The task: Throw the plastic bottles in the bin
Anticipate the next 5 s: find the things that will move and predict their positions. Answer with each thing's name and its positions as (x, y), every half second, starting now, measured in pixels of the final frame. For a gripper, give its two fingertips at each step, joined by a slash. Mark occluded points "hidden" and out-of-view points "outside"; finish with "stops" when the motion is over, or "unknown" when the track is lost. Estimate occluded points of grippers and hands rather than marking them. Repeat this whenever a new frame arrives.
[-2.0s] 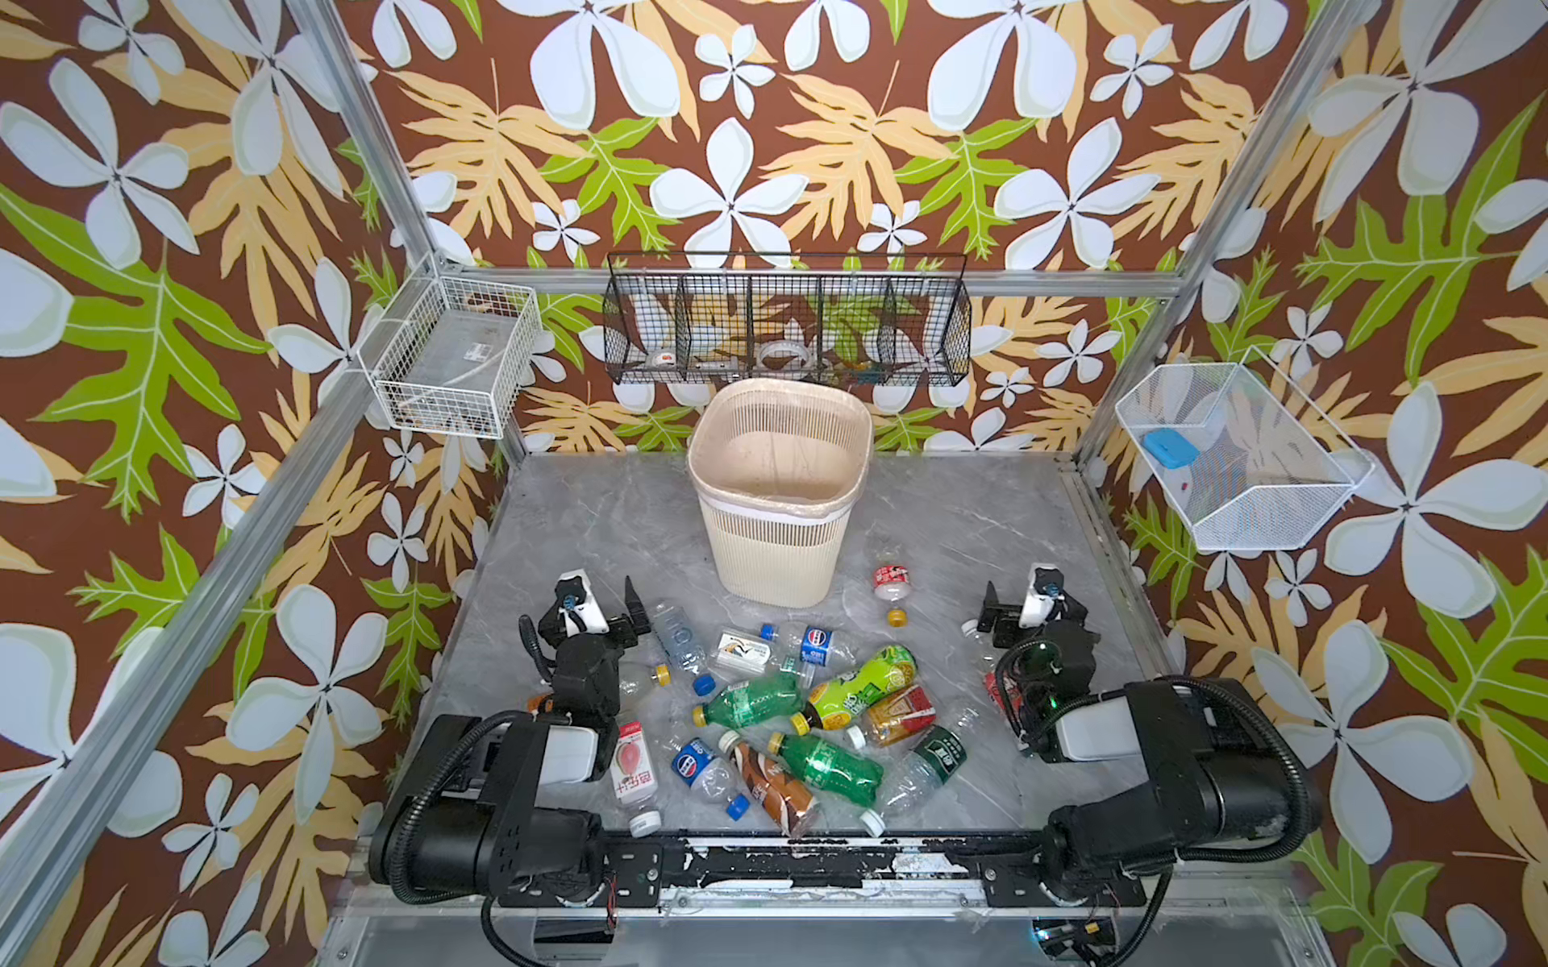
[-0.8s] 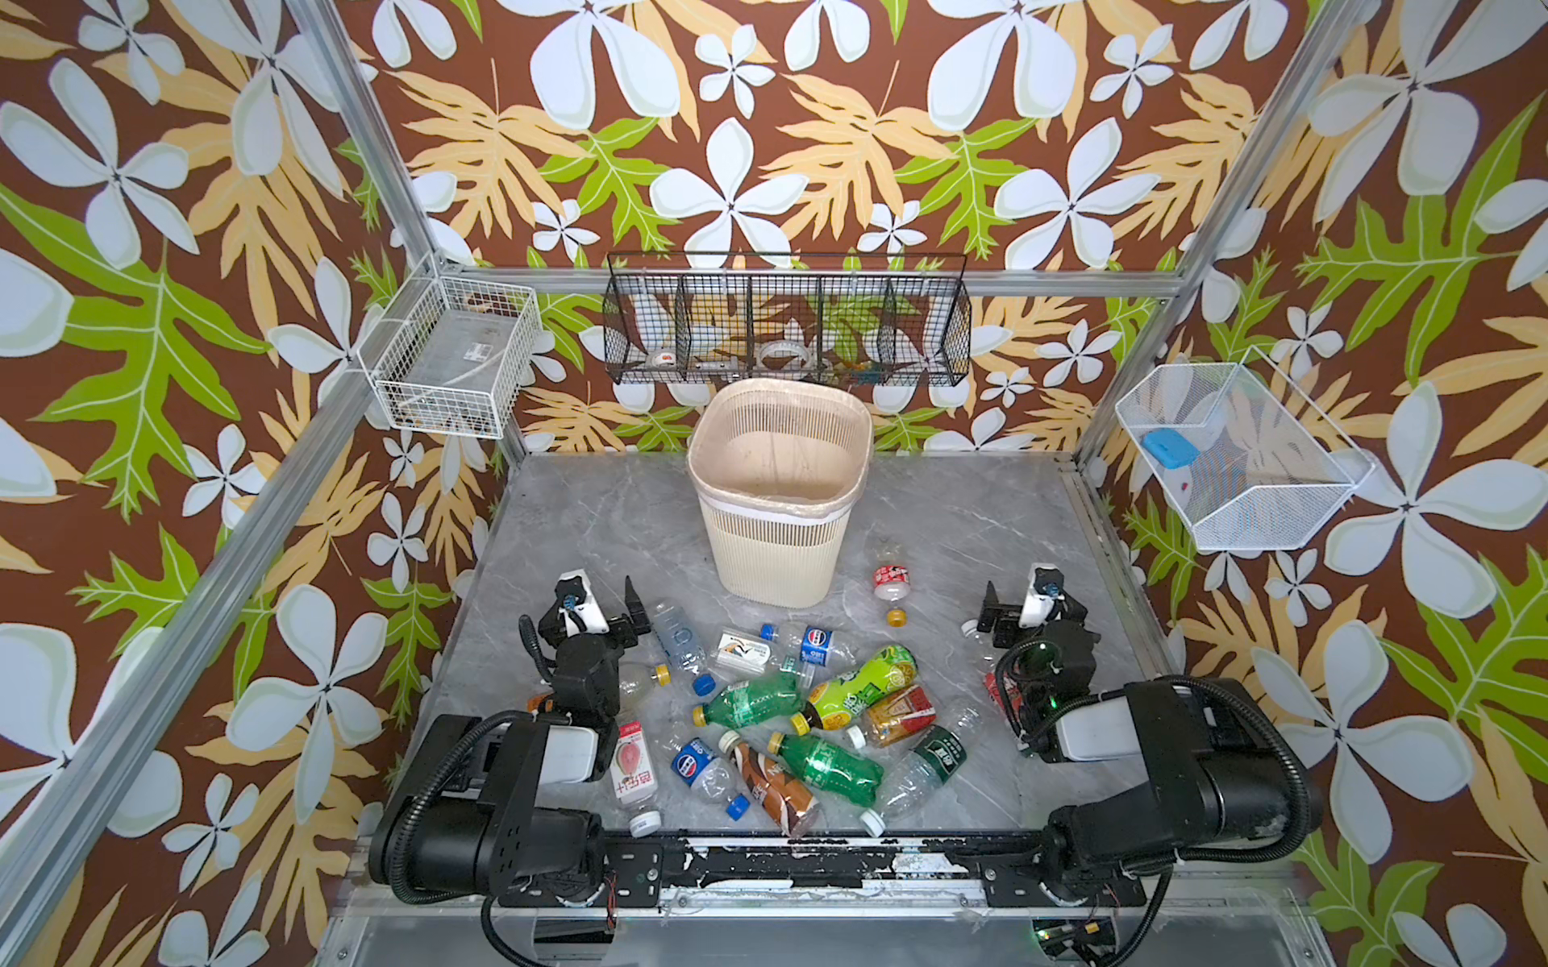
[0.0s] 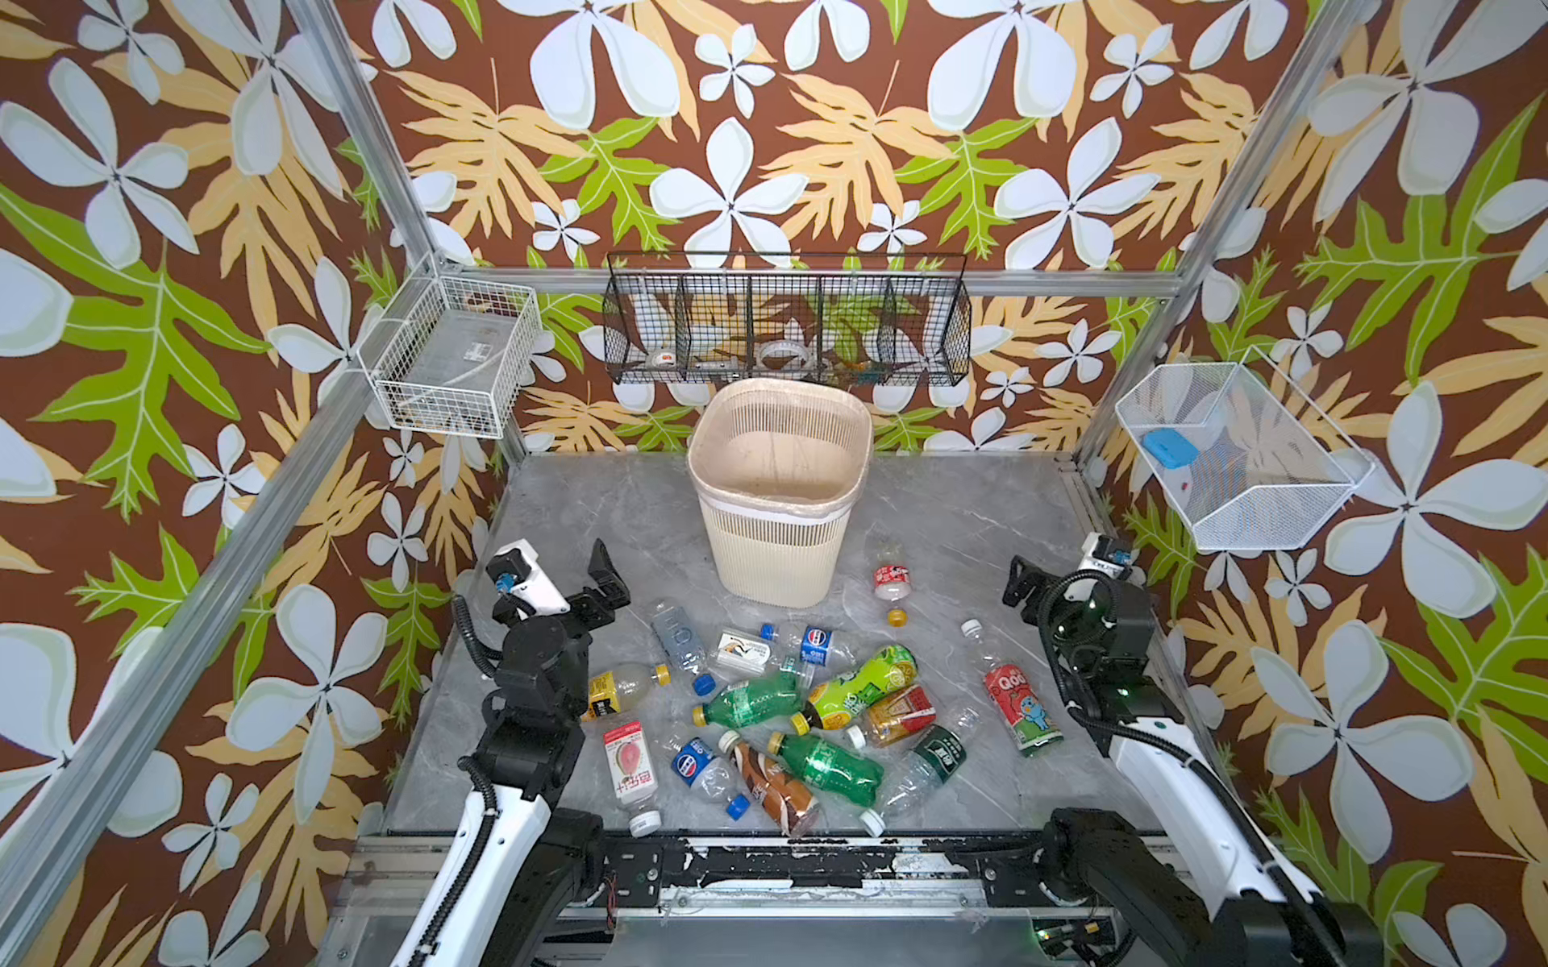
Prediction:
bottle with red and green label: (1009, 689) (1009, 689) (1011, 689) (994, 679) (1016, 597) (892, 418) (815, 394) (810, 430) (819, 474) (810, 498) (810, 498)
robot's left gripper: (531, 569)/(599, 543) (542, 589)/(608, 564) (544, 590)/(610, 564) (543, 592)/(608, 565) (543, 592)/(609, 565) (545, 593)/(610, 567) (546, 593)/(611, 567) (546, 593)/(612, 567) (550, 596)/(615, 571) (581, 633)/(631, 604) (608, 715)/(649, 681)
robot's right gripper: (1016, 560)/(1069, 580) (983, 642)/(1039, 665) (974, 662)/(1022, 681) (971, 654)/(998, 664) (994, 574)/(1021, 582) (873, 383)/(902, 381) (783, 360)/(810, 352) (770, 400)/(804, 387) (835, 449)/(896, 433) (892, 491)/(952, 489) (891, 491)/(950, 488)

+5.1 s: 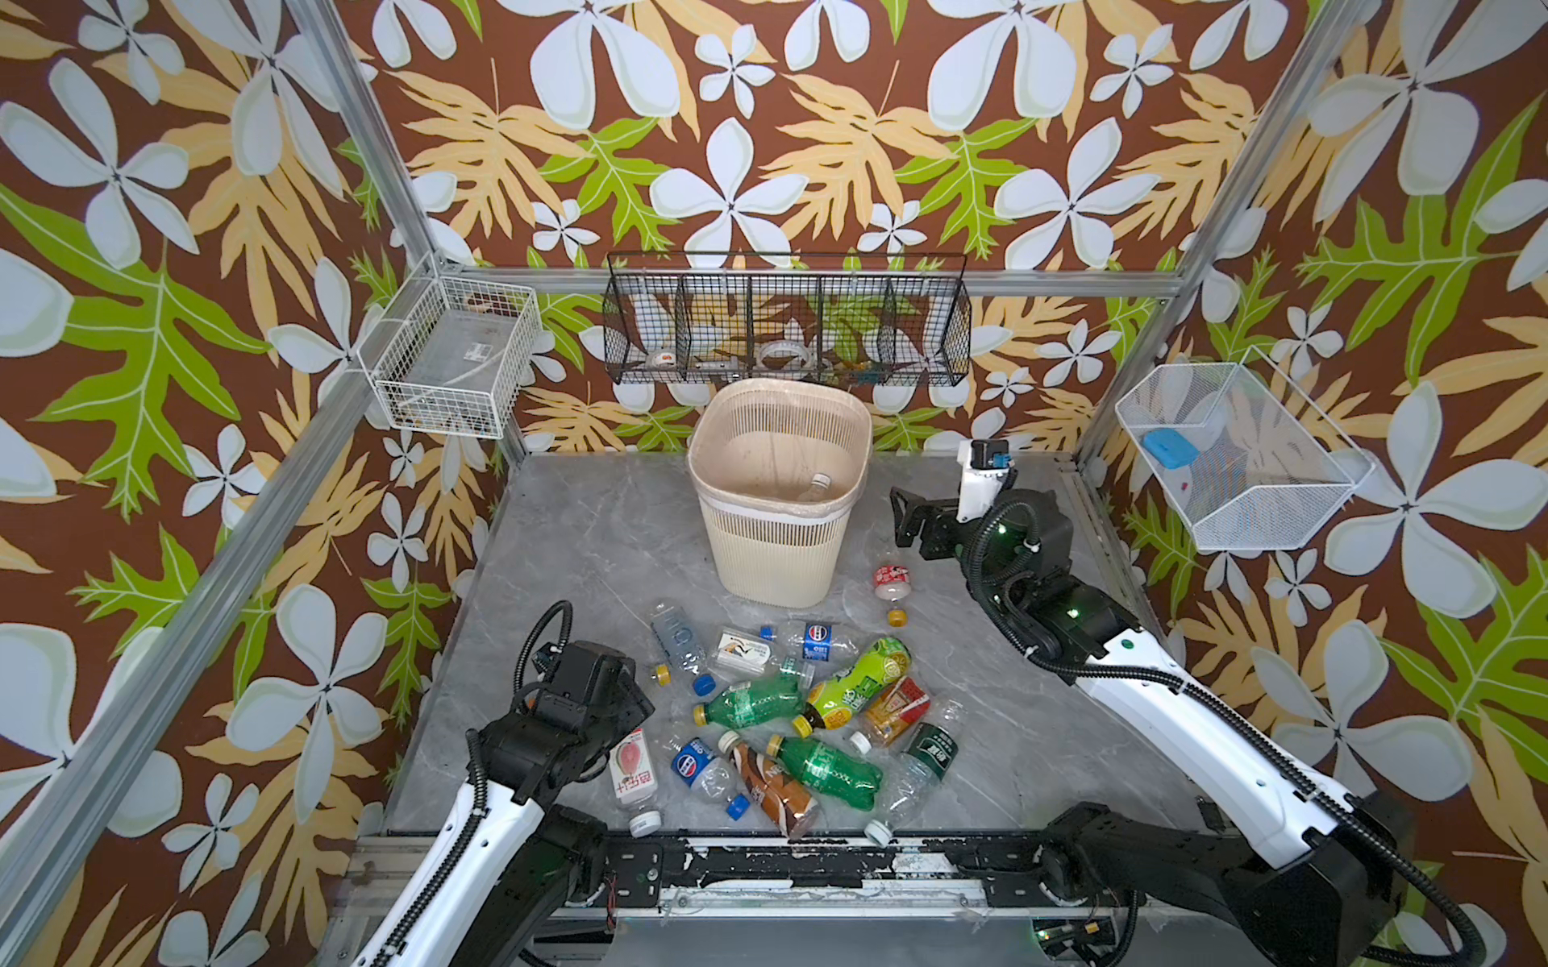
bottle with pink and white label: (631, 771) (633, 771) (640, 770) (643, 765) (643, 730) (641, 637) (726, 443) (775, 408) (791, 459) hidden hidden
robot's left gripper: (601, 730)/(642, 695) (602, 762)/(645, 730) (613, 769)/(653, 738) (620, 771)/(659, 739) (627, 764)/(659, 734) (610, 666)/(644, 635) (702, 432)/(743, 416) (771, 395)/(812, 388) (762, 401)/(821, 392) (686, 475)/(752, 472) (617, 541)/(687, 537)
robot's right gripper: (892, 490)/(952, 488) (896, 493)/(954, 491) (903, 493)/(962, 493) (902, 497)/(960, 497) (902, 495)/(960, 495) (904, 492)/(962, 492) (914, 501)/(973, 502) (918, 507)/(978, 509) (920, 509)/(979, 513) (933, 543)/(990, 555) (918, 680)/(965, 708)

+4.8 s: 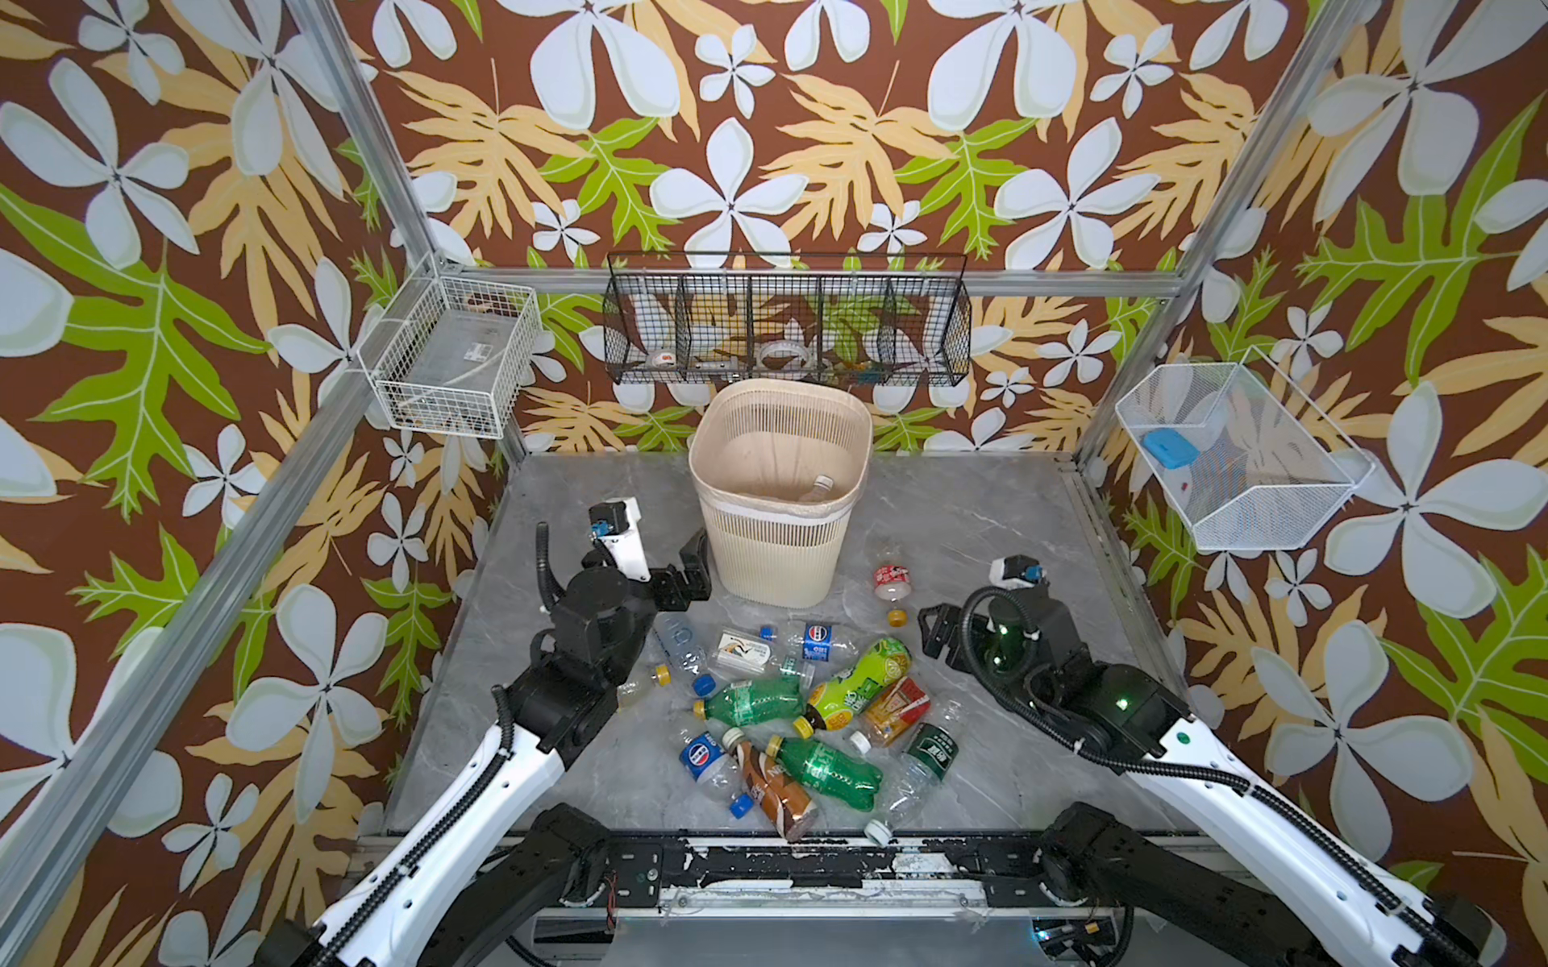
clear bottle with dark green label: (922, 764) (922, 764) (922, 764) (927, 764) (952, 721) (968, 570) (887, 395) (843, 401) (822, 452) (822, 488) (822, 488)
robot's left gripper: (635, 534)/(704, 532) (615, 551)/(684, 547) (607, 559)/(678, 554) (603, 564)/(675, 558) (603, 566)/(674, 560) (601, 566)/(672, 560) (597, 566)/(669, 558) (598, 566)/(670, 558) (599, 566)/(670, 559) (604, 568)/(674, 561) (569, 632)/(628, 592)
robot's right gripper: (917, 614)/(967, 635) (913, 718)/(959, 748) (905, 738)/(945, 766) (909, 737)/(939, 760) (935, 706)/(961, 728) (966, 557)/(1000, 572) (857, 364)/(897, 365) (817, 366)/(854, 361) (807, 379)/(875, 368) (900, 511)/(964, 514) (872, 501)/(935, 499)

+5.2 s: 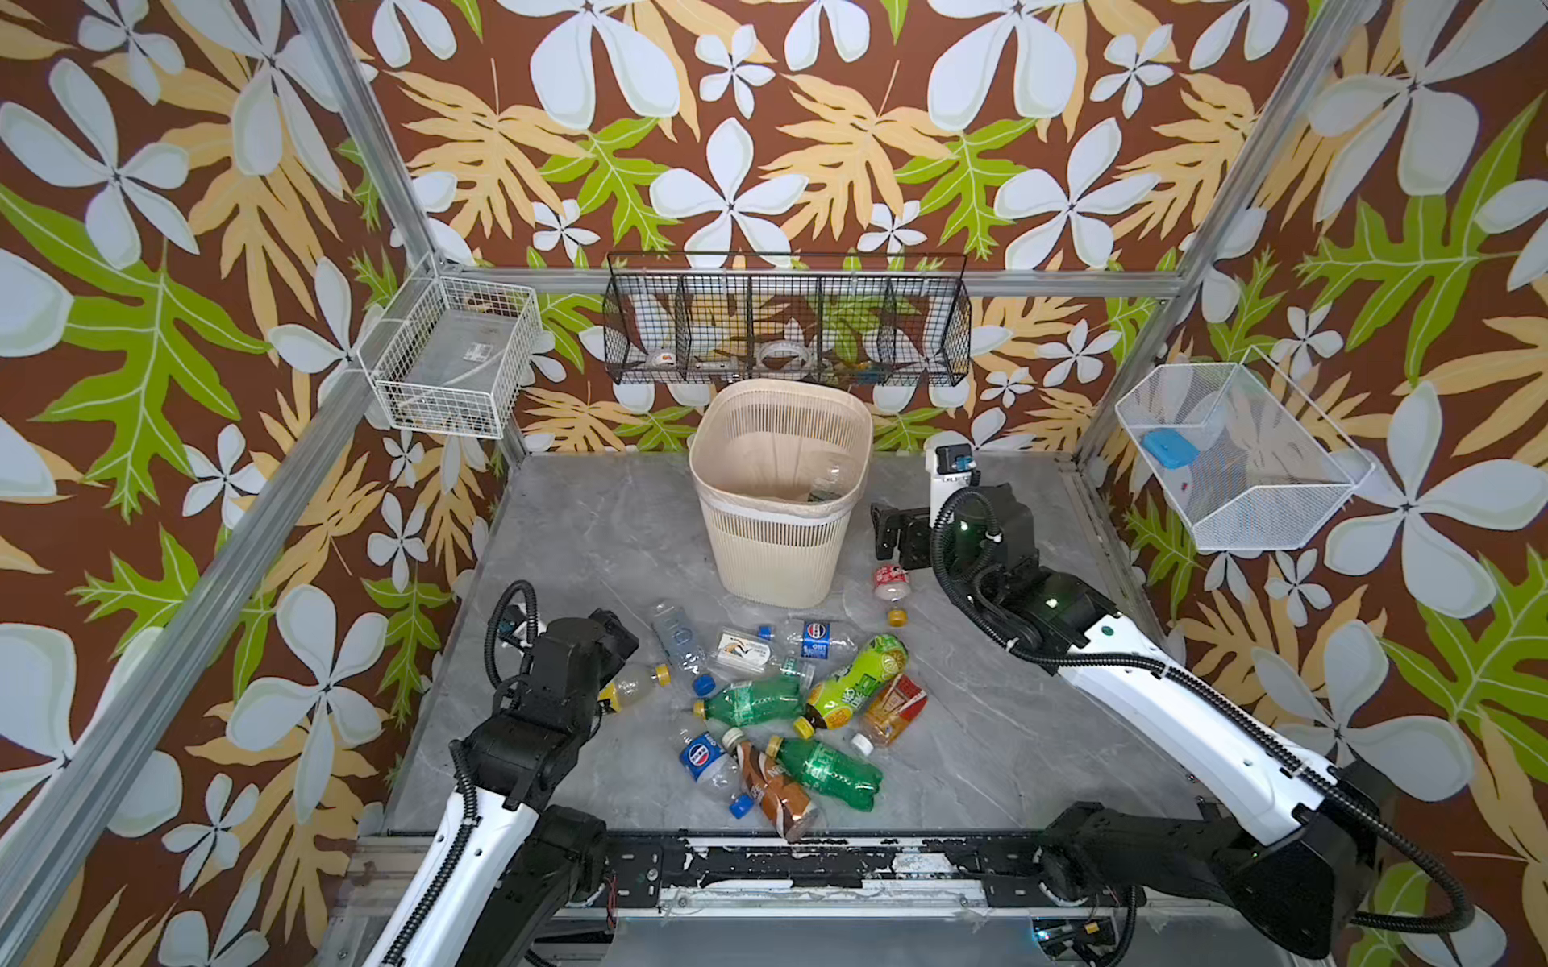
orange bottle with yellow cap: (593, 696) (593, 696) (592, 694) (590, 692) (580, 660) (578, 573) (644, 449) (755, 372) (774, 427) (768, 465) (759, 486)
robot's left gripper: (565, 667)/(614, 616) (576, 714)/(613, 657) (573, 719)/(608, 662) (584, 708)/(613, 663) (586, 676)/(606, 645) (576, 595)/(594, 573) (652, 448)/(673, 435) (759, 384)/(782, 374) (747, 405)/(796, 381) (695, 420)/(754, 406) (615, 584)/(676, 571)
robot's right gripper: (872, 505)/(934, 501) (887, 517)/(948, 513) (893, 519)/(954, 515) (895, 520)/(956, 517) (896, 517)/(957, 515) (902, 515)/(962, 515) (904, 512)/(964, 513) (920, 511)/(981, 514) (922, 513)/(984, 516) (921, 516)/(983, 521) (902, 549)/(956, 561)

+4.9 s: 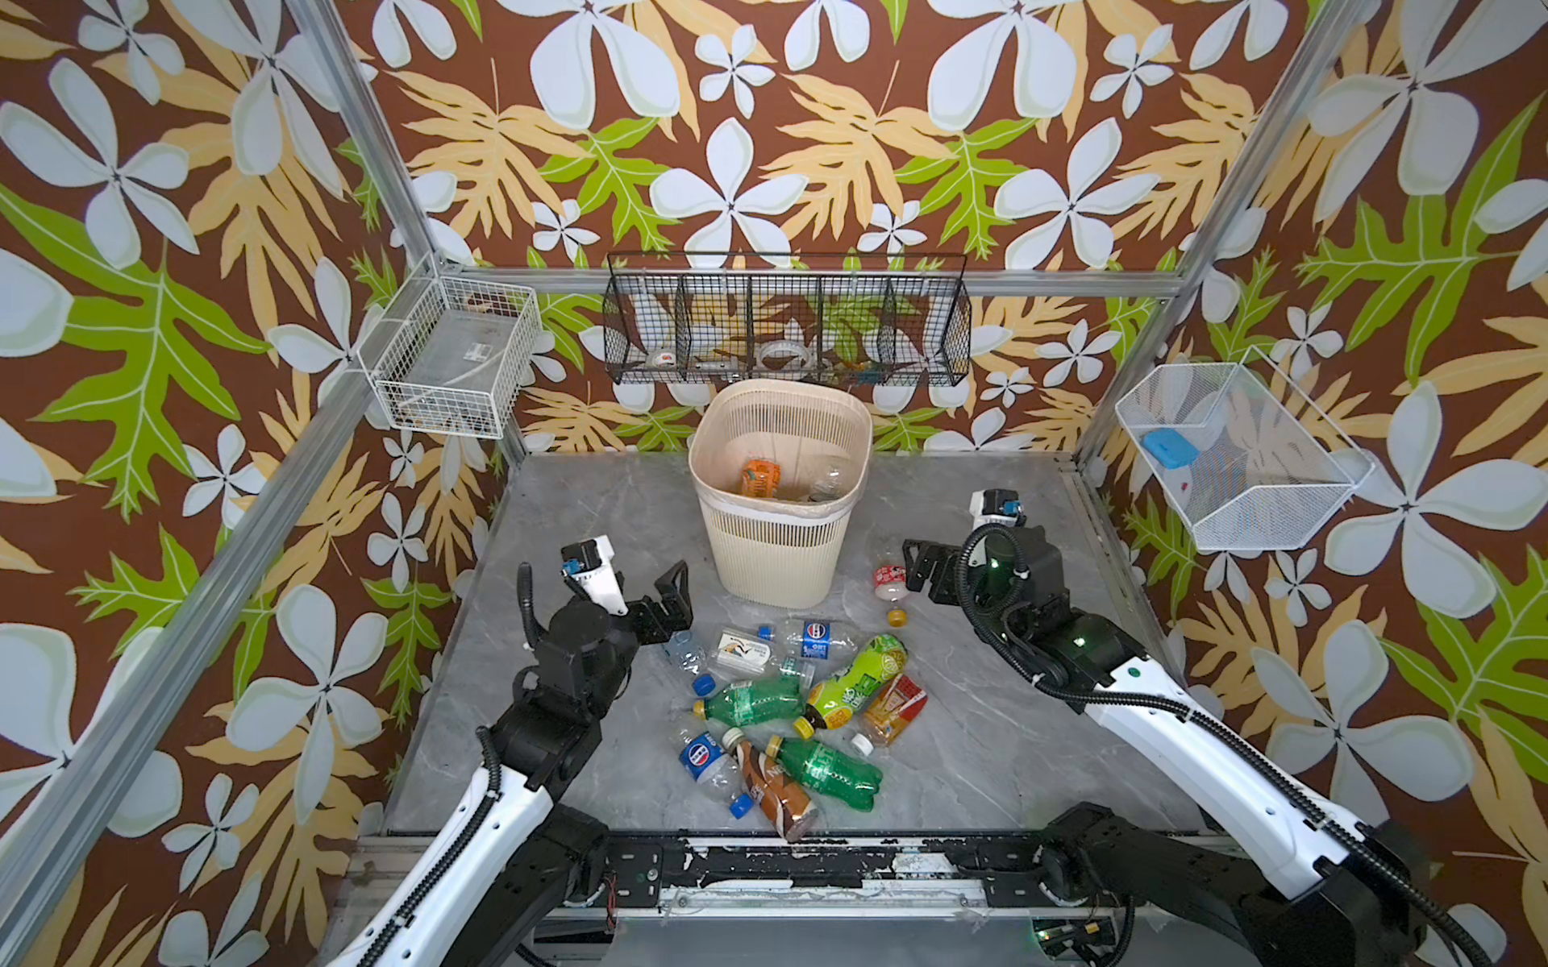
clear bottle with red label and yellow cap: (890, 575) (890, 575) (890, 575) (895, 575) (922, 580) (963, 571) (906, 412) (846, 384) (803, 486) (797, 496) (796, 498)
robot's left gripper: (622, 576)/(684, 565) (608, 596)/(669, 579) (592, 610)/(653, 588) (588, 615)/(649, 590) (588, 624)/(647, 596) (595, 634)/(651, 603) (594, 639)/(647, 605) (591, 643)/(644, 609) (591, 644)/(644, 610) (606, 646)/(658, 612) (635, 638)/(686, 607)
robot's right gripper: (904, 543)/(958, 554) (879, 546)/(933, 557) (865, 556)/(910, 564) (874, 566)/(906, 572) (900, 567)/(928, 573) (942, 552)/(971, 560) (880, 386)/(910, 387) (822, 368)/(851, 365) (842, 369)/(903, 364) (924, 521)/(985, 525) (926, 520)/(987, 525)

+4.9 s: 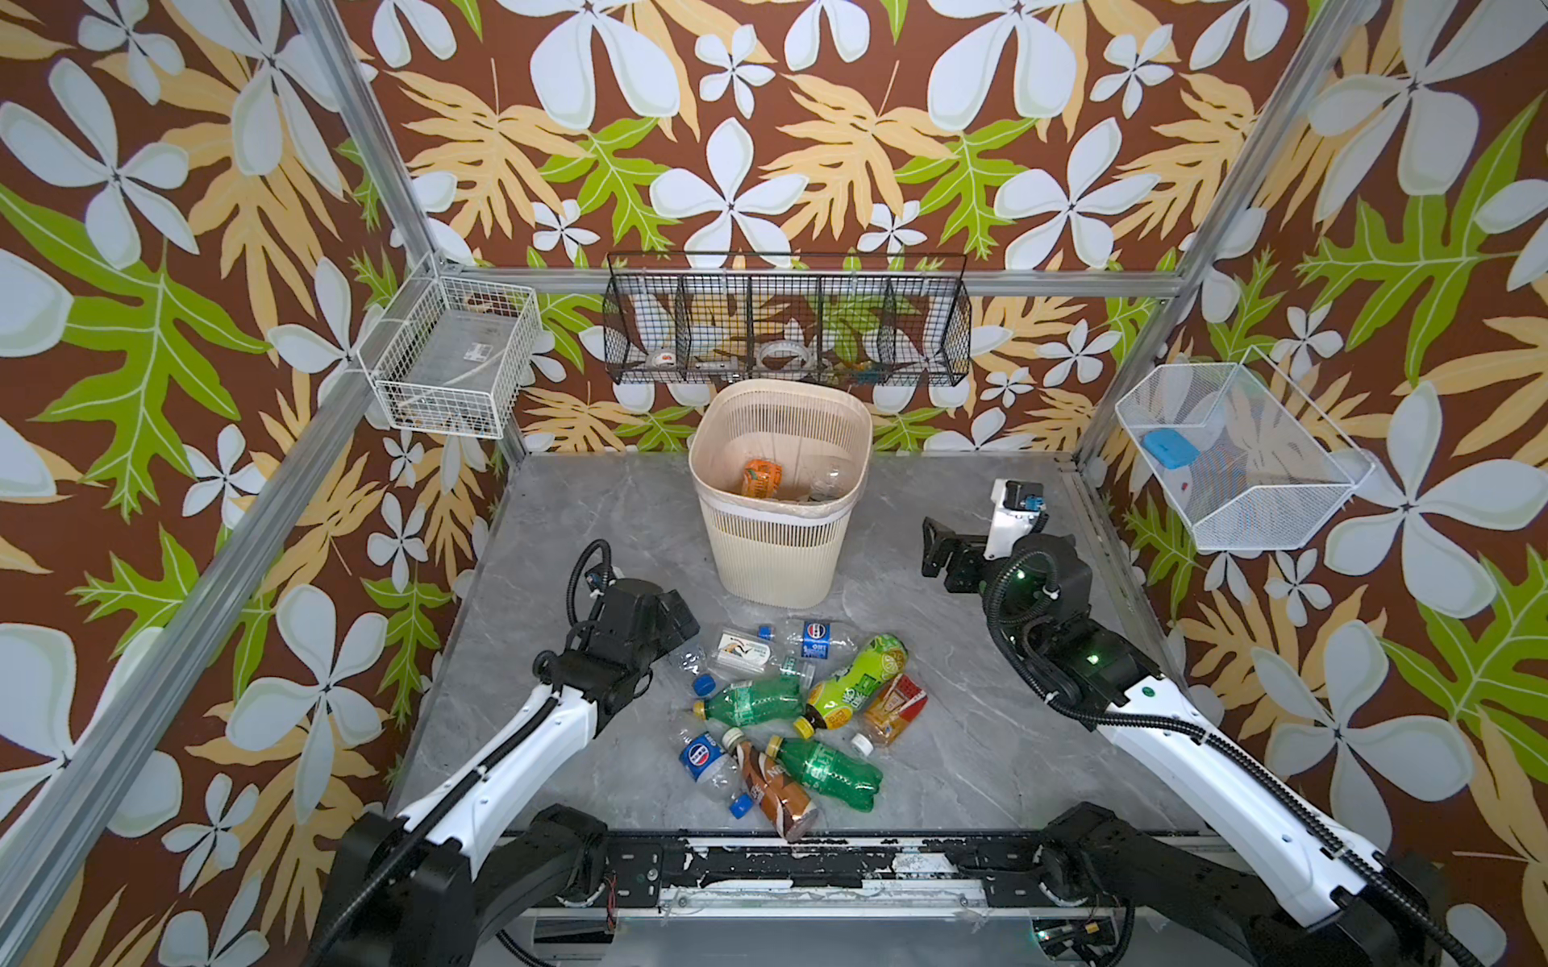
clear bottle with blue cap: (680, 643) (680, 643) (678, 639) (658, 602) (651, 575) (698, 456) (732, 412) (748, 469) (757, 491) stops
robot's left gripper: (632, 637)/(684, 604) (656, 643)/(702, 616) (670, 638)/(699, 620) (642, 602)/(663, 584) (630, 575)/(647, 560) (668, 420)/(690, 413) (715, 382)/(739, 375) (679, 402)/(738, 387) (637, 573)/(689, 553) (635, 599)/(684, 574) (631, 603)/(682, 578)
robot's right gripper: (926, 520)/(986, 525) (931, 524)/(992, 529) (933, 528)/(994, 533) (932, 527)/(993, 531) (930, 526)/(990, 531) (930, 525)/(991, 530) (938, 523)/(1000, 528) (937, 524)/(999, 529) (930, 537)/(988, 546) (904, 593)/(952, 612) (883, 705)/(932, 730)

